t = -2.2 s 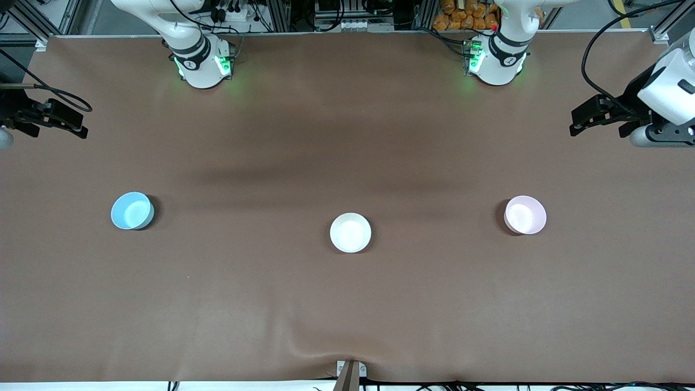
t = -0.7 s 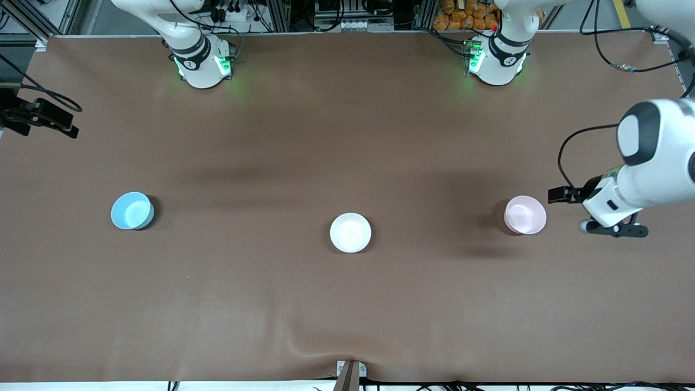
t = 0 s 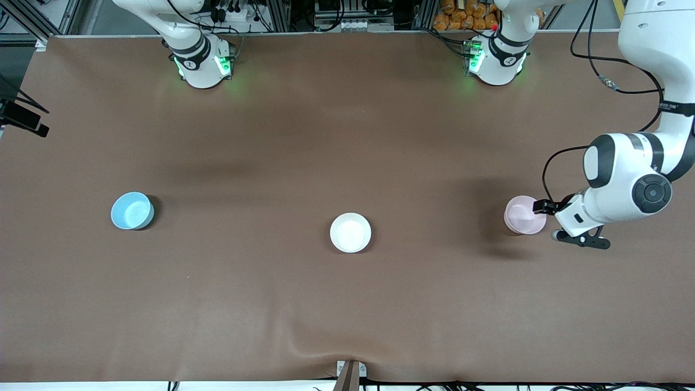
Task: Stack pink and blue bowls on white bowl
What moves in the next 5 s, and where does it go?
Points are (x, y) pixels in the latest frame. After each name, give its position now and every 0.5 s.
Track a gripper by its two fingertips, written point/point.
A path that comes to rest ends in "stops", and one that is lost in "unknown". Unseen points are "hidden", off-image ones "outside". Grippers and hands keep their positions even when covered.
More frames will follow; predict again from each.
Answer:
pink bowl: (526, 215) (526, 215) (526, 215) (526, 215) (527, 215) (495, 216) (460, 217) (426, 218) (389, 226) (361, 229) (351, 228)
robot's left gripper: (537, 212)/(565, 217) (543, 212)/(564, 216) (540, 214)/(557, 217) (542, 217)/(551, 219) (545, 218)/(546, 218) (537, 221)/(537, 221) (509, 222)/(510, 222) (448, 217)/(448, 217) (409, 225)/(409, 225) (377, 226)/(378, 226) (370, 225)/(370, 224)
robot's right gripper: (3, 126)/(45, 133) (2, 132)/(43, 140) outside/(38, 132) (16, 147)/(58, 146) (62, 183)/(97, 179) (77, 189)/(112, 182) (85, 191)/(118, 184) (38, 195)/(72, 193) (35, 207)/(68, 205) (59, 218)/(89, 217) (95, 224)/(122, 222)

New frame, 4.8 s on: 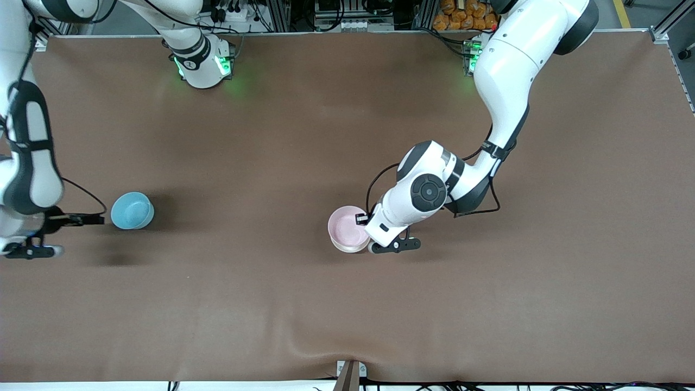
blue bowl: (132, 211) (132, 211) (132, 211) (132, 211) (151, 215) (174, 220) (208, 224) (279, 225) (325, 227) (343, 230) (348, 231)
robot's left gripper: (368, 223)/(369, 223) (371, 225)/(371, 225) (370, 225)/(371, 225) (369, 228)/(370, 228) (361, 230)/(375, 229) (374, 229)/(405, 225) (448, 241)/(482, 235) (510, 240)/(546, 236) (558, 199)/(601, 199) (593, 112)/(640, 111) (595, 123)/(641, 124)
robot's right gripper: (72, 222)/(101, 221) (105, 211)/(131, 208) (94, 215)/(121, 212) (110, 208)/(128, 206) (123, 212)/(123, 212) (134, 228)/(135, 228) (196, 227)/(197, 227) (267, 223)/(268, 224) (312, 220)/(313, 220) (334, 221)/(335, 221) (334, 221)/(335, 221)

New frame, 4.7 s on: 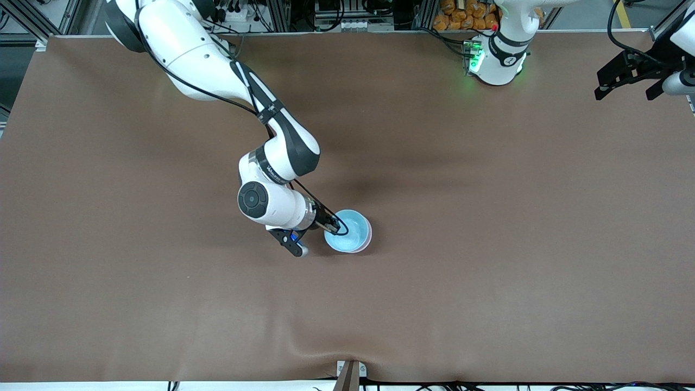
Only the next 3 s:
robot's left gripper: (596, 98)/(643, 98) (594, 140)/(641, 141) (599, 140)/(646, 141) (604, 140)/(651, 141) (600, 138)/(647, 139) stops
robot's right gripper: (334, 221)/(335, 221) (336, 219)/(337, 219) (336, 215)/(342, 219) (303, 219)/(324, 236) (192, 224)/(219, 238) (136, 195)/(167, 201) (57, 153)/(100, 151)

